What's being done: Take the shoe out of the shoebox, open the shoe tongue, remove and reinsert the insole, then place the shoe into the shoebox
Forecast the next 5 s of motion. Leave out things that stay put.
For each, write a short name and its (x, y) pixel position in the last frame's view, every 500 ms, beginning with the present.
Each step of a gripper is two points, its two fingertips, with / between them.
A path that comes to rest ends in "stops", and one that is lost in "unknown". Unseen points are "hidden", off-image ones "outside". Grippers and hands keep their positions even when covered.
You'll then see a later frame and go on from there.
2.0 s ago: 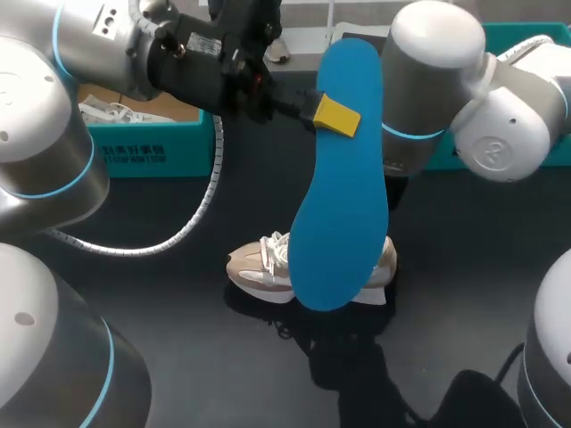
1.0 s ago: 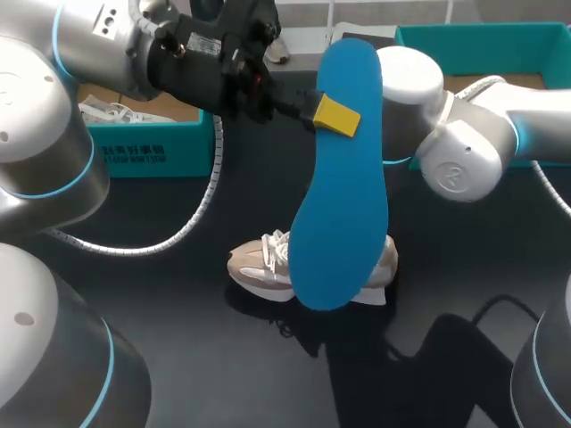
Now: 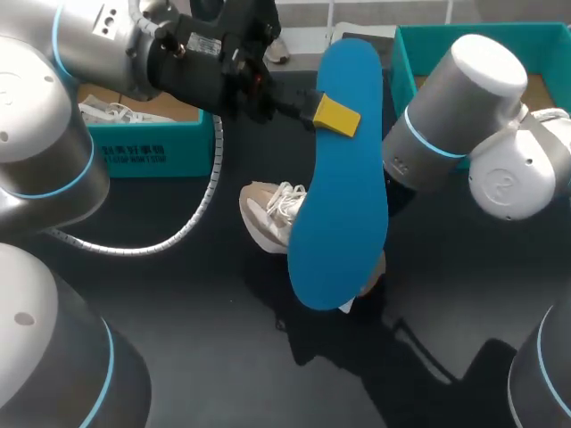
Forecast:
beige and white sneaker: (311, 244) (313, 231) (315, 231) (318, 237) (319, 241) stops
blue and black insole: (342, 181) (342, 181) (342, 181) (342, 181) (342, 181) (342, 181) (342, 181) (342, 181) (342, 181) (341, 179) (334, 170)
robot's left gripper: (357, 131)/(357, 130) (357, 131)/(357, 130) (357, 131)/(357, 130) (357, 131)/(357, 130) (357, 131)/(356, 130) (357, 131)/(356, 130) (357, 131)/(357, 130) (357, 131)/(357, 130) (357, 131)/(356, 130) (357, 131)/(356, 130) (338, 147)/(337, 148)
robot's right gripper: (342, 248)/(343, 247) (338, 249)/(339, 249) (335, 251)/(336, 251) (344, 264)/(345, 264) (332, 261)/(354, 265) (339, 255)/(381, 263) (329, 214)/(365, 232) (352, 181)/(371, 210) (369, 153)/(379, 186) stops

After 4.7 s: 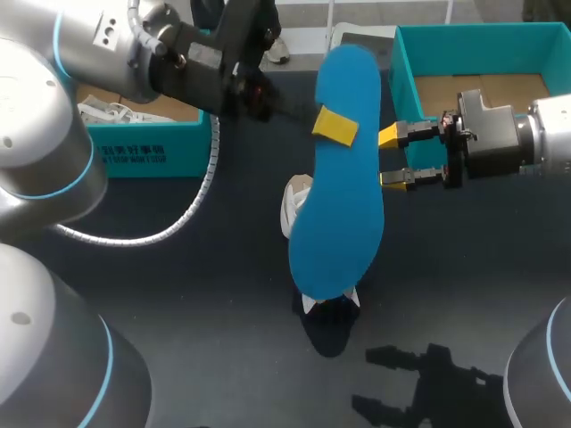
blue and black insole: (340, 178) (330, 164) (320, 155) (308, 162) (300, 164) (300, 159) (304, 160) (313, 165) (329, 166) (345, 167) (348, 169)
robot's left gripper: (355, 138)/(355, 137) (328, 143)/(328, 144) (325, 148)/(325, 151) (309, 164)/(308, 167) (299, 168)/(298, 172) (297, 168)/(297, 171) (293, 171)/(293, 174) (316, 188)/(316, 189) (341, 189)/(341, 191) (346, 191)/(346, 192) (335, 176)/(334, 193)
robot's right gripper: (371, 150)/(380, 182) (371, 150)/(380, 182) (371, 150)/(379, 182) (371, 150)/(380, 182) (371, 150)/(380, 183) (371, 150)/(380, 182) (373, 136)/(379, 171) (355, 134)/(359, 171) (348, 138)/(350, 158) (345, 146)/(346, 152) (347, 153)/(347, 155)

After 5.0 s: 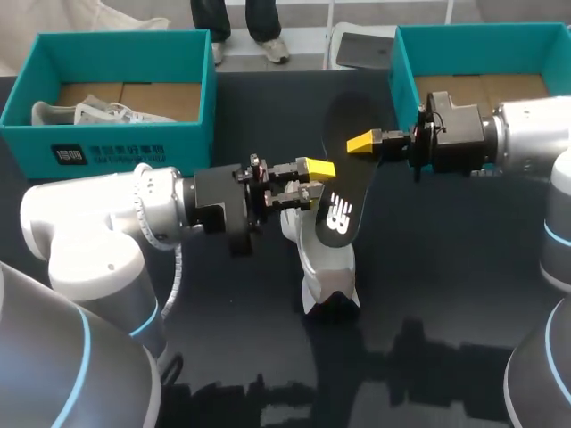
blue and black insole: (348, 169) (348, 179) (345, 181) (343, 183) (342, 186) (341, 183) (345, 182) (349, 182) stops
robot's left gripper: (335, 176)/(334, 193) (305, 140)/(291, 179) (312, 135)/(282, 170) (330, 130)/(289, 163) (347, 142)/(293, 161) (367, 138)/(306, 147) (372, 142)/(311, 145) (374, 133)/(314, 145) (344, 126)/(287, 146) (317, 130)/(269, 159) (307, 121)/(274, 157)
robot's right gripper: (347, 153)/(347, 155) (350, 164)/(351, 166) (342, 165)/(342, 167) (340, 166)/(340, 167) (340, 169)/(341, 170) (342, 167)/(343, 169) (345, 166)/(346, 168) stops

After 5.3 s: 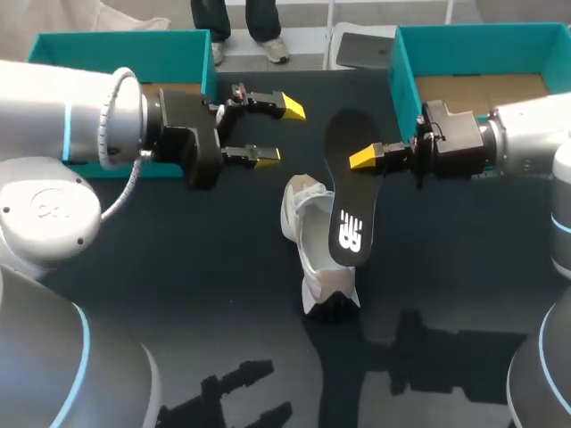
blue and black insole: (352, 185) (342, 189) (331, 193) (325, 193) (321, 193) (316, 192) (302, 182) (294, 176) (293, 177) (292, 181) (288, 233)
robot's left gripper: (301, 119)/(279, 158) (293, 128)/(284, 165) (308, 142)/(306, 171) (323, 152)/(323, 161) (328, 157)/(328, 162) (324, 159)/(324, 162) (310, 154)/(310, 158) (300, 152)/(300, 156) (300, 152)/(300, 157) (303, 159)/(303, 163) (304, 209)/(304, 214)
robot's right gripper: (350, 169)/(350, 171) (343, 170)/(343, 171) (326, 174)/(326, 175) (318, 178)/(318, 179) (318, 176)/(318, 178) (321, 174)/(321, 184) (353, 158)/(362, 178) (356, 163)/(371, 157) (361, 182)/(374, 159) (367, 197)/(373, 152) (378, 236)/(374, 187)

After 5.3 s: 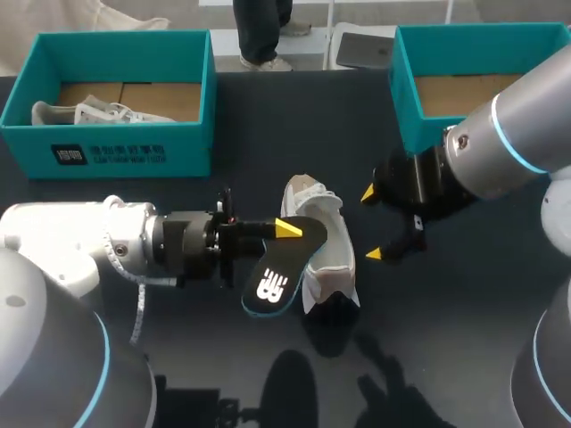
blue and black insole: (285, 265) (307, 277) (322, 280) (322, 278) (323, 276) (325, 271) (325, 264) (325, 266) (325, 262) (324, 257) (322, 249)
robot's left gripper: (301, 237)/(301, 241) (320, 259)/(320, 262) (335, 258)/(335, 261) (340, 257)/(340, 261) (333, 260)/(334, 264) (333, 253)/(333, 256) (332, 249)/(332, 252) (334, 238)/(334, 253) (334, 233)/(334, 253) (330, 256)/(330, 260) (327, 251)/(326, 255)
robot's right gripper: (372, 255)/(367, 206) (368, 263)/(364, 216) (372, 266)/(366, 220) (367, 263)/(361, 219) stops

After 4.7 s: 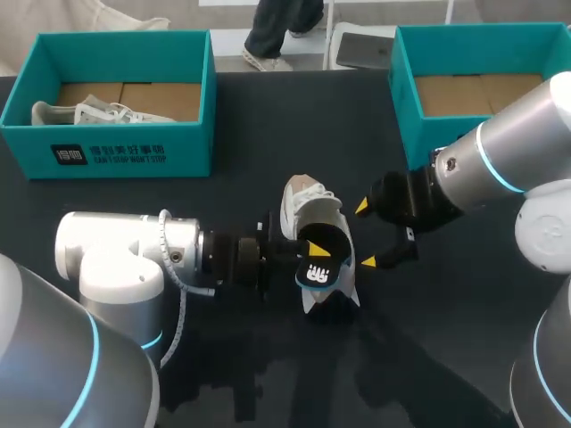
blue and black insole: (323, 255) (321, 247) (321, 244) (321, 240) (318, 235) (320, 235) (322, 236) (323, 234) (323, 232) stops
robot's left gripper: (329, 259)/(328, 263) (325, 246)/(325, 250) (326, 240)/(326, 249) (327, 253)/(327, 256) (324, 245)/(324, 248) (324, 232)/(324, 252) (321, 253)/(321, 256) (323, 250)/(323, 252) (326, 240)/(325, 252) (325, 257)/(325, 259) (325, 247)/(324, 255)

